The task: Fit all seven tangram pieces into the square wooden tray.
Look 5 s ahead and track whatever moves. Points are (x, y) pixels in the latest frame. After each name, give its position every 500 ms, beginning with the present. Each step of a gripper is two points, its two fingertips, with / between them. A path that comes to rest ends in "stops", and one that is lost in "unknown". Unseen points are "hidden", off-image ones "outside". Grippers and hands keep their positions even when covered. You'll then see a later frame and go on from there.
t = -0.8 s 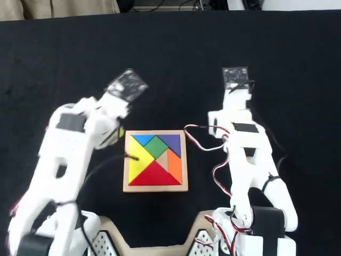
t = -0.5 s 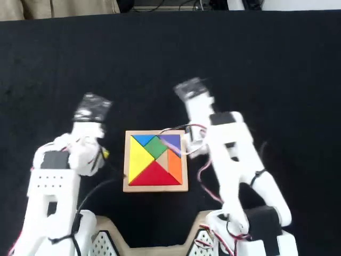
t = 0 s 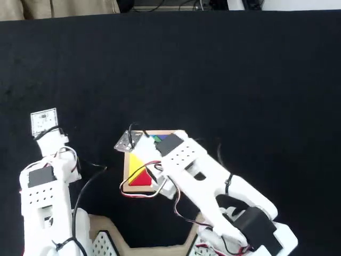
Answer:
wooden tray with tangram pieces: (156, 161) (156, 160) (155, 158) (152, 152) (150, 149) stops
left gripper: (66, 173)/(70, 172) (64, 174)/(68, 173) (63, 175)/(68, 173) (63, 175)/(68, 173) (63, 160)/(67, 159) (45, 85)/(51, 83) (18, 114)/(24, 113) (30, 130)/(36, 129) (60, 129)/(64, 127) (69, 150)/(74, 149) (77, 168)/(82, 167)
right gripper: (163, 169)/(165, 165) (161, 172)/(164, 167) (161, 171)/(163, 166) (157, 164)/(159, 160) (159, 152)/(162, 148) (239, 85)/(245, 84) (264, 104)/(270, 103) (212, 125)/(229, 116) (218, 120)/(234, 115) (221, 146)/(233, 143) (224, 168)/(232, 166)

